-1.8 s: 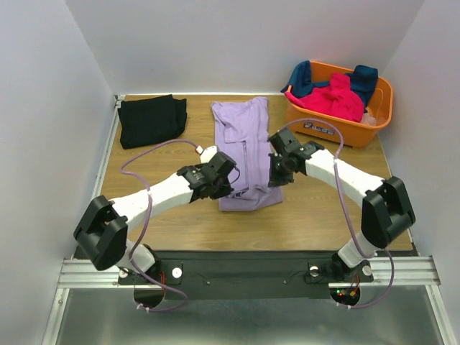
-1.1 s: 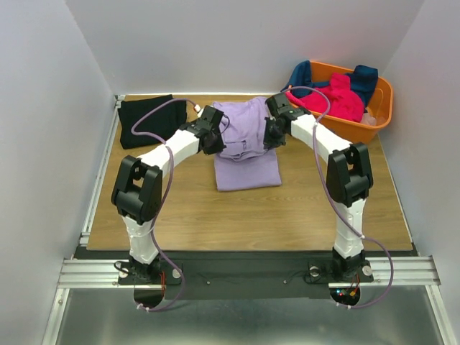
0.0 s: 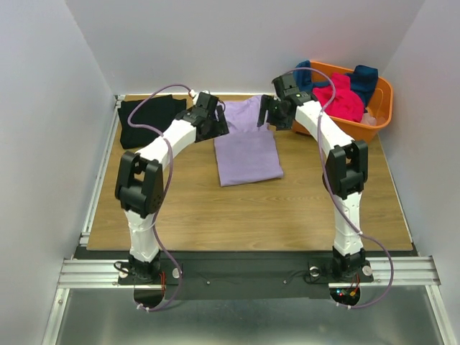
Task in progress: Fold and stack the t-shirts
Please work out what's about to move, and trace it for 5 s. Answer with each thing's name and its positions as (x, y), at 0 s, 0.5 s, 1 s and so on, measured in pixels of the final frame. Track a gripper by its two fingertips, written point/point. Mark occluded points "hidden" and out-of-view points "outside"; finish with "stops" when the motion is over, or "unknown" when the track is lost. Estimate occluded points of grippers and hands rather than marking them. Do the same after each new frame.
lavender t-shirt: (246, 141) (246, 141) (246, 141) (246, 141) (246, 141) (246, 141) (246, 141) (246, 141) (247, 143) (247, 161) (247, 185)
robot's left gripper: (207, 138)/(226, 132) (219, 164)/(239, 161) (210, 176)/(230, 172) (207, 184)/(226, 180) (205, 187)/(225, 182) (209, 188)/(226, 184) (215, 185)/(229, 182) (220, 183)/(229, 181) (226, 182)/(226, 182) (226, 199)/(226, 199) (237, 234)/(237, 234)
robot's right gripper: (259, 125)/(277, 128) (267, 150)/(286, 153) (274, 167)/(290, 170) (277, 177)/(290, 180) (280, 178)/(281, 178) (280, 178)/(280, 178) (280, 179)/(280, 179) (280, 179)/(280, 179) (279, 180)/(280, 180) (284, 199)/(284, 199) (287, 223)/(287, 223)

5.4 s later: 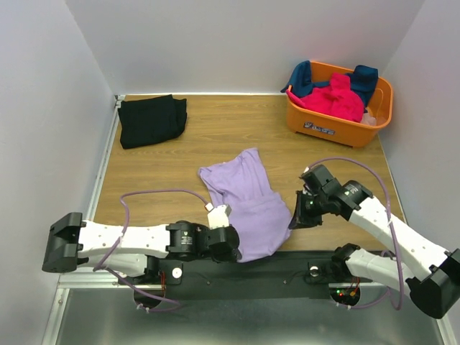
lavender t-shirt: (246, 206) (244, 200) (242, 190) (242, 183) (240, 177) (238, 176) (236, 174) (232, 173) stops
robot's left gripper: (241, 255)/(241, 255) (239, 239)/(239, 239) (223, 208)/(223, 208) (212, 191)/(212, 191) (209, 180)/(209, 180) (205, 178)/(205, 178) (201, 174)/(201, 174) (181, 165)/(201, 152) (179, 177)/(198, 162) (194, 201)/(212, 188) (200, 196)/(216, 183)
robot's right gripper: (289, 228)/(289, 228) (287, 200)/(287, 200) (275, 172)/(276, 172) (264, 151)/(265, 151) (257, 139)/(257, 139) (251, 139)/(252, 139) (249, 139)/(249, 139) (246, 123)/(264, 125) (257, 132)/(274, 134) (245, 162)/(261, 162) (244, 173)/(260, 173)

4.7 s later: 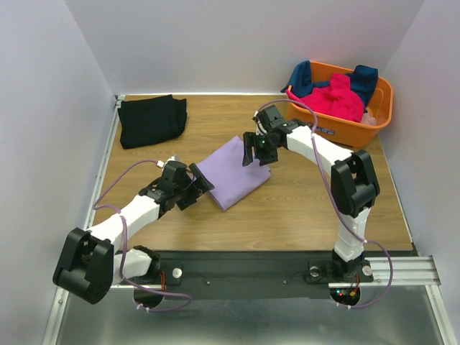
lavender t-shirt: (231, 172) (231, 172) (232, 172) (235, 172) (235, 167) (217, 145) (188, 116) (171, 110) (158, 112) (155, 119) (152, 123)
robot's left gripper: (196, 199)/(213, 186) (201, 196)/(217, 183) (208, 187)/(223, 175) (224, 182)/(238, 173) (229, 178)/(230, 177) (207, 141)/(208, 141) (187, 108)/(188, 108) (157, 102)/(159, 101) (148, 108)/(150, 108) (115, 109)/(136, 100) (115, 113)/(140, 104)
robot's right gripper: (242, 165)/(258, 165) (247, 179)/(262, 178) (247, 179)/(262, 178) (246, 179)/(262, 179) (247, 181)/(263, 181) (252, 188)/(270, 188) (257, 197)/(276, 197) (256, 200)/(275, 200) (255, 200)/(274, 201) (255, 200)/(274, 201) (259, 187)/(280, 187)

